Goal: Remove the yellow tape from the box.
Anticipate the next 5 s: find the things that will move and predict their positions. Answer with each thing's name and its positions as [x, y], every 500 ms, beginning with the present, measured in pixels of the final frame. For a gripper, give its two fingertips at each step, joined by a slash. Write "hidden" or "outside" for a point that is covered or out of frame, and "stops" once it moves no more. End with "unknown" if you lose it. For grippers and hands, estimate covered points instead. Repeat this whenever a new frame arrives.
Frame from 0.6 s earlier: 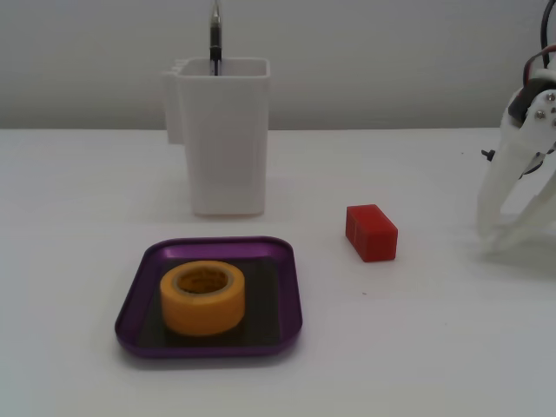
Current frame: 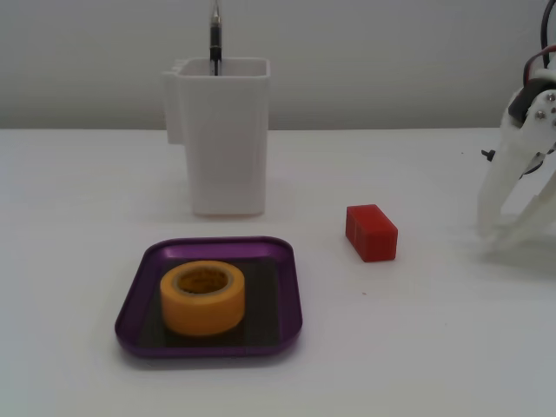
yellow tape roll: [202, 298] [202, 298] [202, 298] [202, 298] [200, 288] [196, 271] [193, 254] [221, 139] [319, 145] [382, 222] [401, 262]
white robot gripper: [484, 235]/[495, 248] [459, 168]/[474, 184] [434, 100]/[453, 120] [314, 181]/[358, 189] [255, 220]/[303, 225] [236, 230]/[276, 237] [217, 240]/[248, 250] [239, 133]/[268, 154] [335, 140]/[363, 161] [384, 190]/[414, 204] [382, 183]/[418, 195]

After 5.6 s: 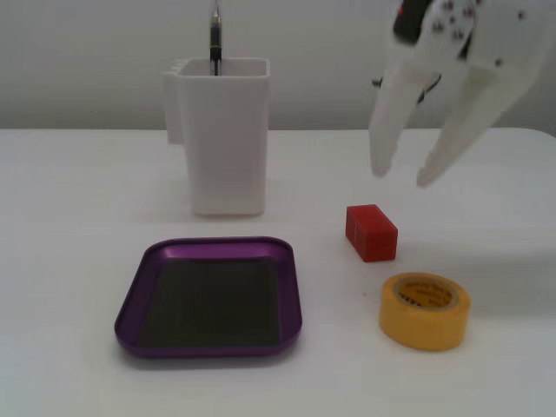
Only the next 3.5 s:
white robot gripper: [380, 175]/[422, 184] [460, 30]/[479, 60] [456, 179]/[484, 204] [456, 224]/[481, 243] [464, 228]/[480, 243] stops

